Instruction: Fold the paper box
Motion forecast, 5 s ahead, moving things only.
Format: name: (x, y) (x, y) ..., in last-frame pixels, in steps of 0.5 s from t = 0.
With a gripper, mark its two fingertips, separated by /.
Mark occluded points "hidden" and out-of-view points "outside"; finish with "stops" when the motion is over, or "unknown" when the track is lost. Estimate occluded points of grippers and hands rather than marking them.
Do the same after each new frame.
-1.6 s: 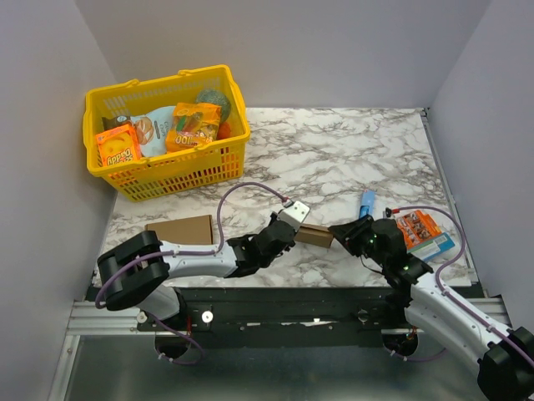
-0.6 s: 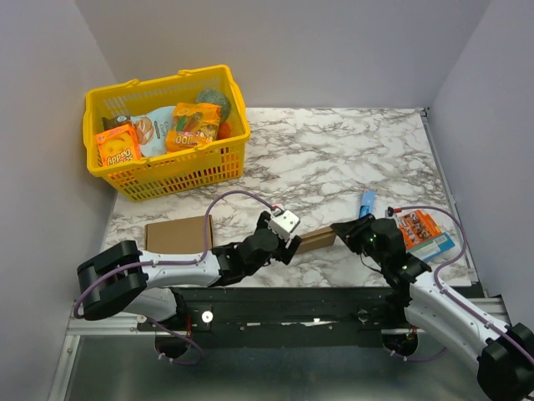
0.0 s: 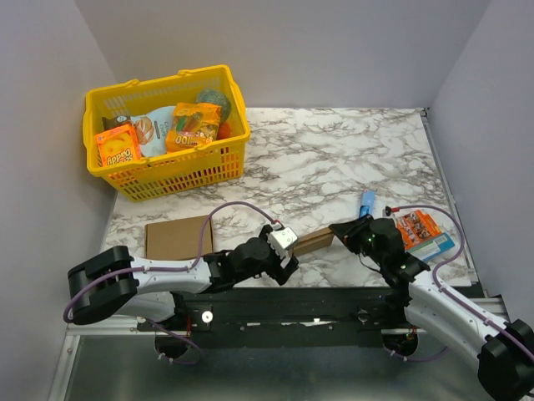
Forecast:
small brown cardboard box: (311, 242) (311, 242) (310, 242) (310, 242) (310, 242) (311, 243) (313, 244) (314, 245) (316, 247) (319, 248) (321, 250)
robot's left gripper: (282, 245)/(298, 265) (281, 231)/(300, 247) (281, 231)/(295, 236) (280, 239)/(295, 241) (281, 239)/(296, 240) (291, 241)/(297, 241) (294, 244)/(299, 245) (298, 249)/(302, 251) (300, 251)/(304, 253) stops
robot's right gripper: (332, 227)/(334, 230) (331, 227)/(333, 230) (331, 227)/(333, 230) (331, 227)/(332, 230) (331, 227)/(332, 230) (331, 227)/(333, 230) (332, 227)/(333, 229) (333, 227)/(334, 229) (334, 226)/(335, 227) (334, 223)/(339, 230) (338, 230)/(346, 242)

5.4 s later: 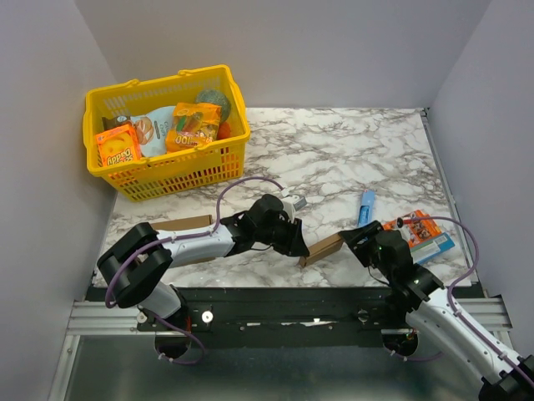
small brown cardboard box: (321, 250) (321, 250) (321, 249) (321, 248) (321, 248) (320, 247) (315, 248) (310, 248) (306, 247) (304, 249) (302, 251)
robot's left gripper: (304, 252)/(307, 254) (304, 253)/(308, 255) (304, 253)/(308, 255) (303, 252)/(307, 254) (303, 254)/(307, 256) (303, 256)/(307, 259) (299, 256)/(303, 258) (294, 254)/(298, 257) (292, 253)/(296, 255) (280, 252)/(295, 261) (283, 237)/(296, 243)
robot's right gripper: (341, 232)/(350, 244) (343, 232)/(350, 243) (345, 235)/(346, 236) (343, 233)/(343, 233) (341, 232)/(342, 232) (339, 230)/(339, 230) (327, 226)/(330, 228) (320, 233)/(334, 242) (319, 237)/(331, 249) (311, 232)/(323, 243) (306, 230)/(317, 242)

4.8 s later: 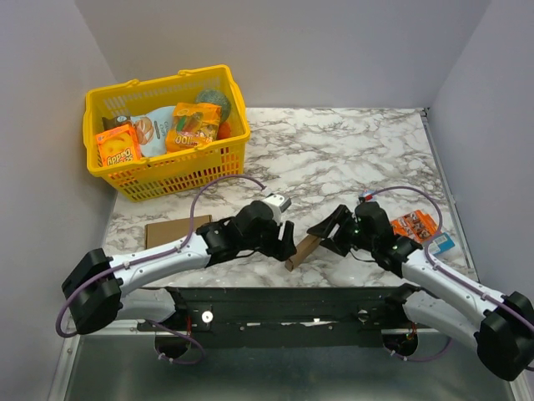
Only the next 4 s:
small brown cardboard box: (304, 251) (300, 251) (304, 251) (307, 255) (318, 266) (315, 265) (281, 255) (270, 252) (270, 252)
robot's left gripper: (279, 242)/(296, 251) (295, 241)/(305, 247) (290, 241)/(301, 248) (296, 249)/(306, 255) (288, 235)/(302, 243) (243, 188)/(263, 194) (218, 178)/(240, 180) (211, 170)/(234, 172) (199, 162)/(224, 165)
robot's right gripper: (309, 230)/(320, 242) (303, 230)/(314, 242) (310, 232)/(320, 245) (321, 237)/(331, 250) (335, 252)/(347, 265) (321, 259)/(332, 270) (274, 232)/(286, 240) (243, 223)/(257, 229) (287, 177)/(307, 178)

